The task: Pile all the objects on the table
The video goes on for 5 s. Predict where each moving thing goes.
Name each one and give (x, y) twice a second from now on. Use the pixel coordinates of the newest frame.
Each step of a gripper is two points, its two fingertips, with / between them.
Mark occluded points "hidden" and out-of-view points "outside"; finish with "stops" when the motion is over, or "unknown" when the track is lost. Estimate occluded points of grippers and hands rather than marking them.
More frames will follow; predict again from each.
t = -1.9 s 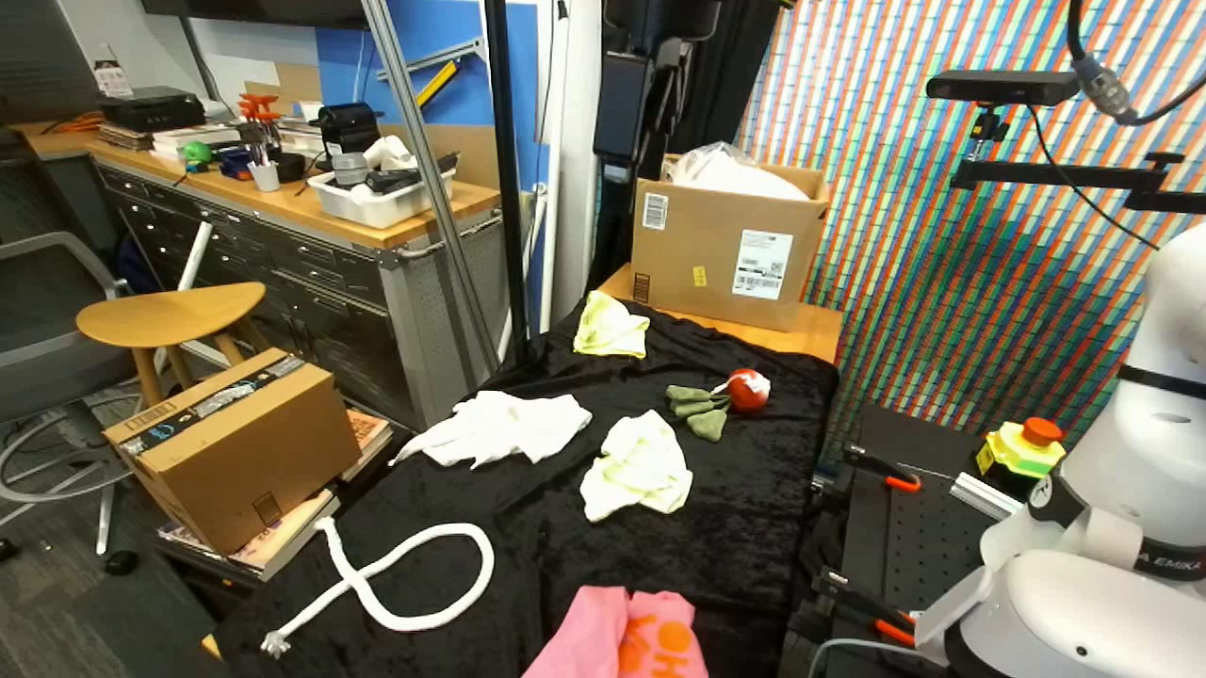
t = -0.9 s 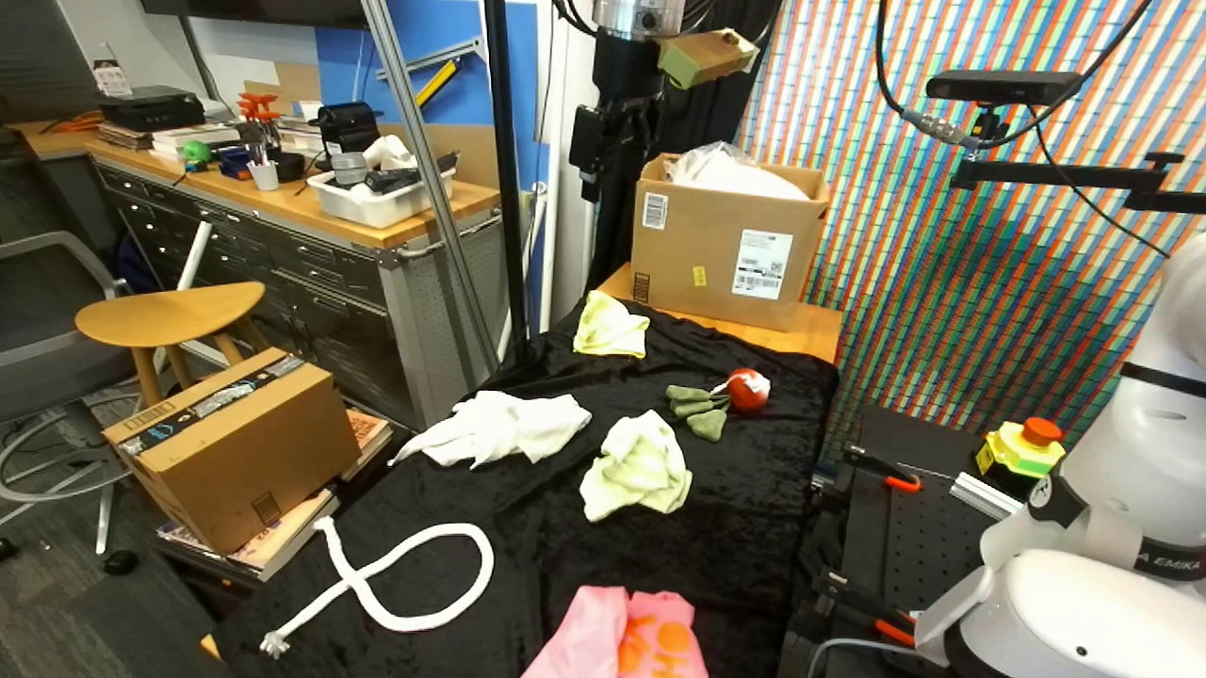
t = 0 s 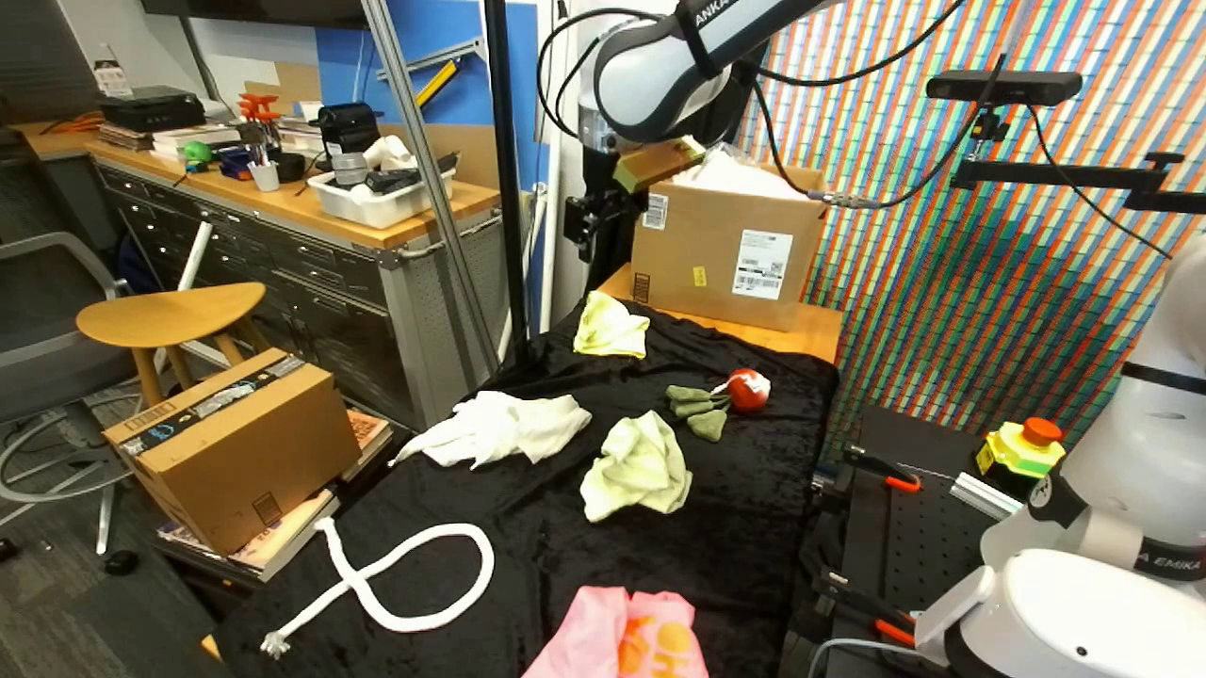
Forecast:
gripper: (627, 239)/(588, 259) (635, 264)/(596, 280) (623, 264)/(583, 276) (620, 279)/(581, 292) (620, 288)/(581, 301) (618, 281)/(578, 293) (622, 276)/(582, 289) (629, 276)/(588, 291) (627, 275)/(585, 289) (637, 296)/(596, 310) (668, 315)/(626, 327)

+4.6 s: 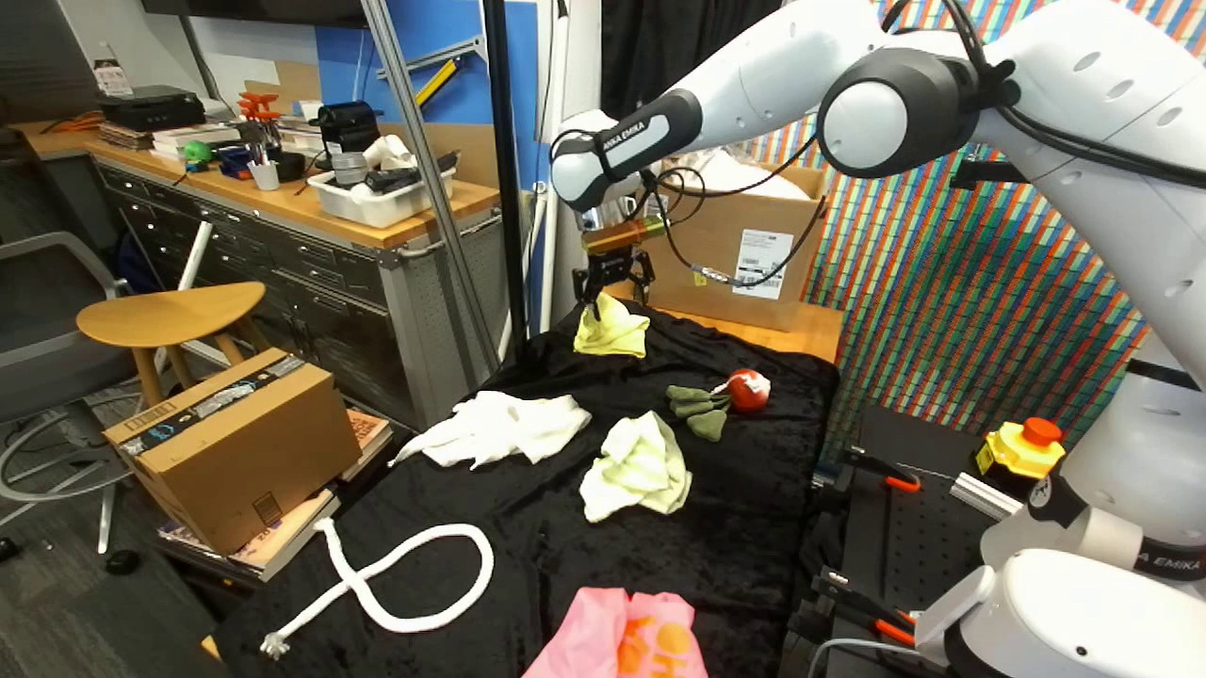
gripper: (644, 304)/(603, 318) (672, 313)/(630, 325) (670, 304)/(628, 315) (664, 320)/(625, 334) (653, 323)/(615, 337) (637, 328)/(599, 341) (635, 342)/(597, 353) (631, 343)/(592, 352) (630, 341)/(592, 350) stops

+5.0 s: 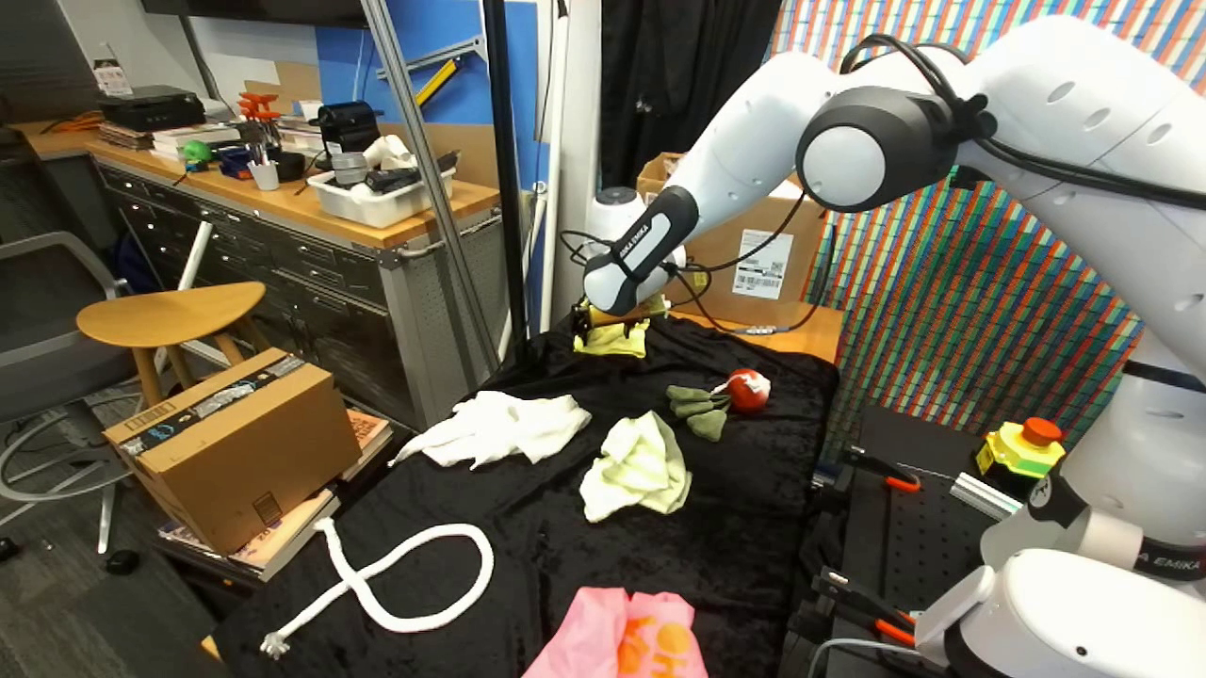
yellow cloth: (610, 328) (610, 328) (610, 328) (610, 328) (610, 330) (606, 325) (590, 297) (599, 244) (619, 189) (605, 169) (626, 211)
gripper: (625, 335)/(587, 342) (626, 333)/(588, 342) (626, 333)/(589, 344) (619, 339)/(597, 347) (610, 345)/(608, 346) (613, 347)/(610, 348) (595, 264)/(593, 265) (601, 164)/(599, 165) (623, 70)/(620, 71) (626, 49)/(624, 50) (641, 90)/(640, 92)

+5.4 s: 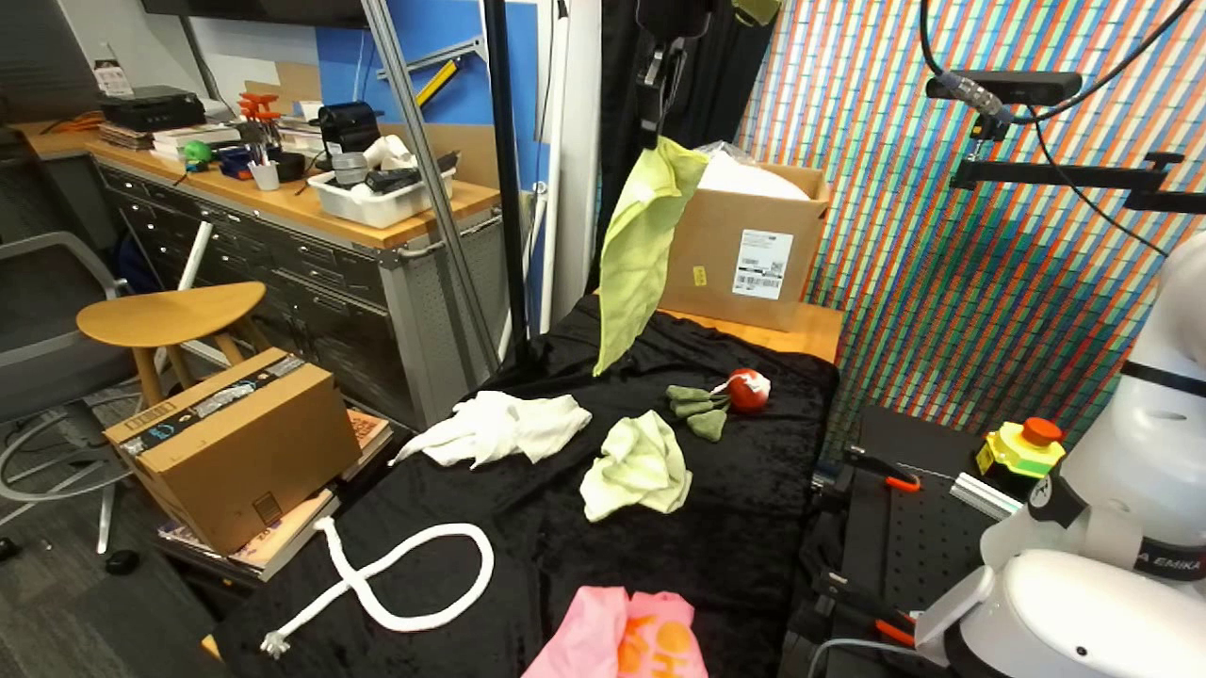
yellow cloth: (643, 245) (635, 288) (627, 309) (629, 369) (631, 429) stops
gripper: (650, 143)/(649, 145) (623, 188)/(622, 190) (625, 210)/(624, 212) (639, 241)/(639, 244) (652, 251)/(649, 264) (659, 230)/(651, 265) (686, 225)/(666, 258) (728, 265)/(699, 296) (756, 299)/(720, 326) (762, 317)/(725, 342) (753, 328)/(717, 351)

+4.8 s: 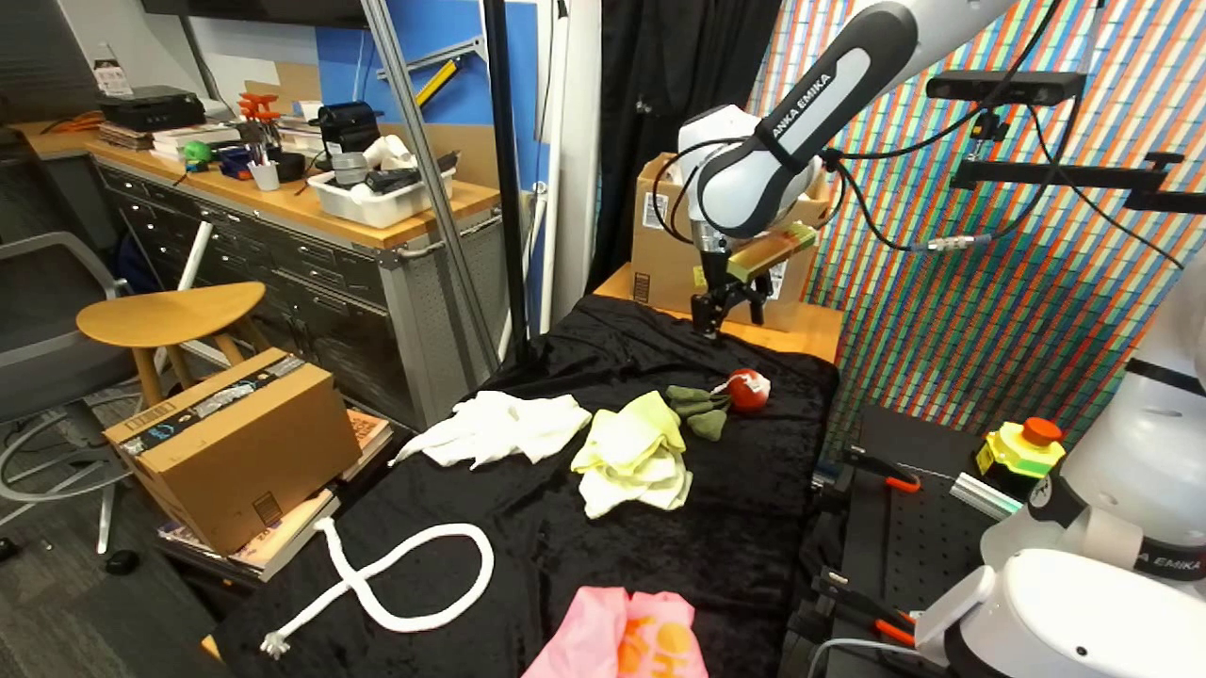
red plush radish with green leaves: (720, 401) (720, 401) (720, 401) (720, 401) (722, 400) (725, 398) (713, 383) (694, 362) (669, 342) (624, 353) (583, 380)
gripper: (757, 323)/(720, 347) (756, 340)/(720, 362) (767, 368)/(732, 389) (770, 374)/(736, 394) (767, 373)/(735, 390) (754, 380)/(741, 387) (739, 372)/(734, 375) (711, 339)/(706, 342) (677, 308)/(672, 312) (626, 318)/(622, 322) (583, 341)/(580, 346)

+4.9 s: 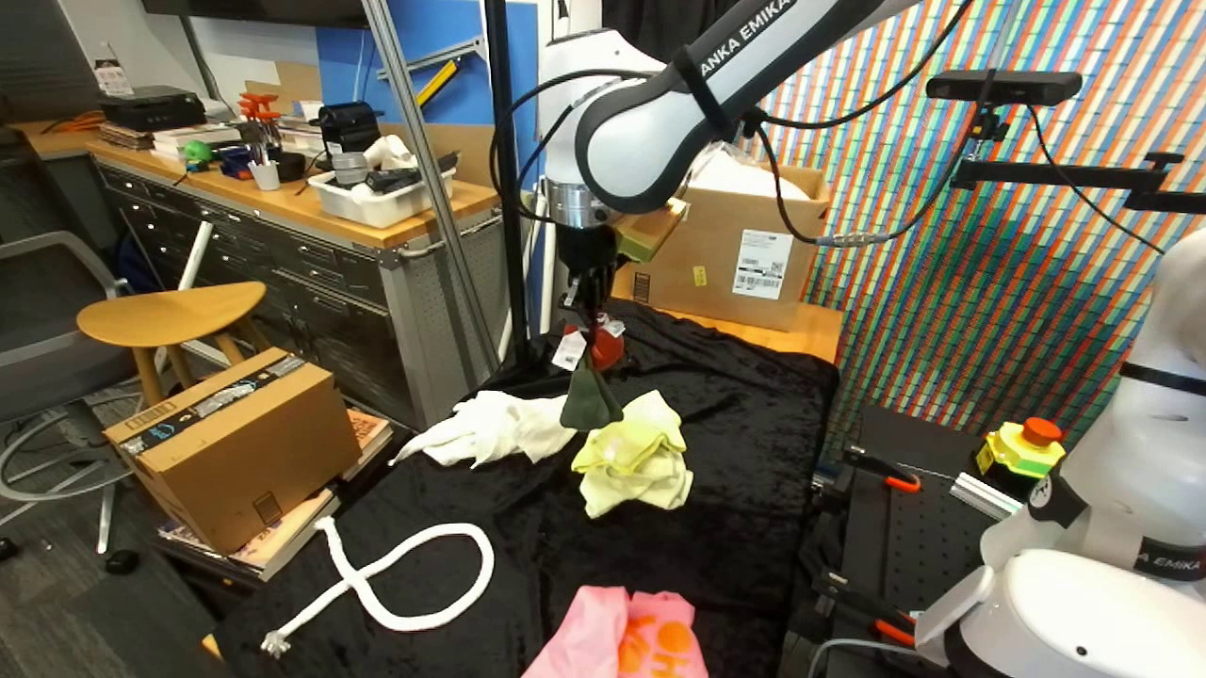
red plush radish with green leaves: (592, 371) (562, 405) (573, 454) (586, 484) stops
gripper: (594, 334)/(591, 339) (562, 366)/(558, 372) (571, 416)/(568, 421) (588, 452)/(586, 458) (592, 449)/(584, 468) (581, 408)/(561, 447) (567, 376)/(546, 415) (534, 370)/(511, 410) (521, 384)/(497, 427) (531, 404)/(507, 447) (534, 424)/(510, 468)

